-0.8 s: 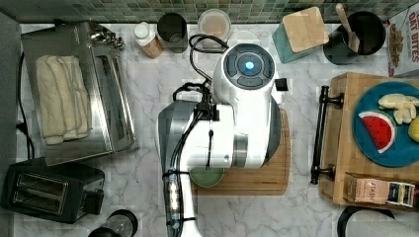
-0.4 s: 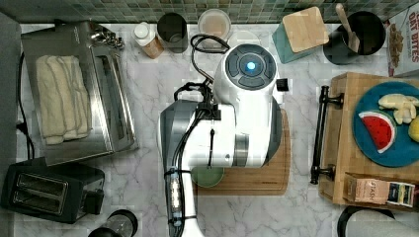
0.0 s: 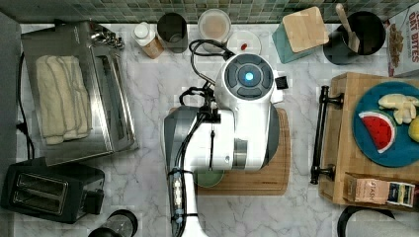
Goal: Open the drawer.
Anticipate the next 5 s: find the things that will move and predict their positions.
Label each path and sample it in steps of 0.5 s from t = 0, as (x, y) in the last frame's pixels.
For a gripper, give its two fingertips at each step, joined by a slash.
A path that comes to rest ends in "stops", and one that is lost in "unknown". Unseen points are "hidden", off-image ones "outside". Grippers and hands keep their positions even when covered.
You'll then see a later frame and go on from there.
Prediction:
wooden drawer with black handle: (362, 139) (362, 139) (362, 139) (362, 139) (362, 139) (362, 139) (362, 139) (362, 139) (362, 139) (359, 138) (353, 138)
gripper: (244, 114)/(216, 96) (266, 120)/(236, 112) (295, 119)/(264, 112) (324, 119)/(293, 113) (326, 123)/(296, 118) (330, 122)/(301, 118) (327, 129)/(298, 123) (332, 118)/(304, 112) (325, 129)/(298, 124) (324, 130)/(297, 126) (317, 132)/(291, 126)

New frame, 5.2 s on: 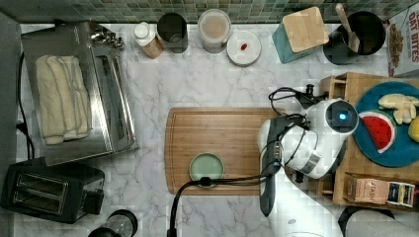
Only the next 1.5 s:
wooden drawer with black handle: (351, 137) (329, 135) (311, 134) (304, 133)
gripper: (310, 130)/(285, 122) (284, 126)/(260, 116) (261, 124)/(237, 114) (256, 124)/(232, 114)

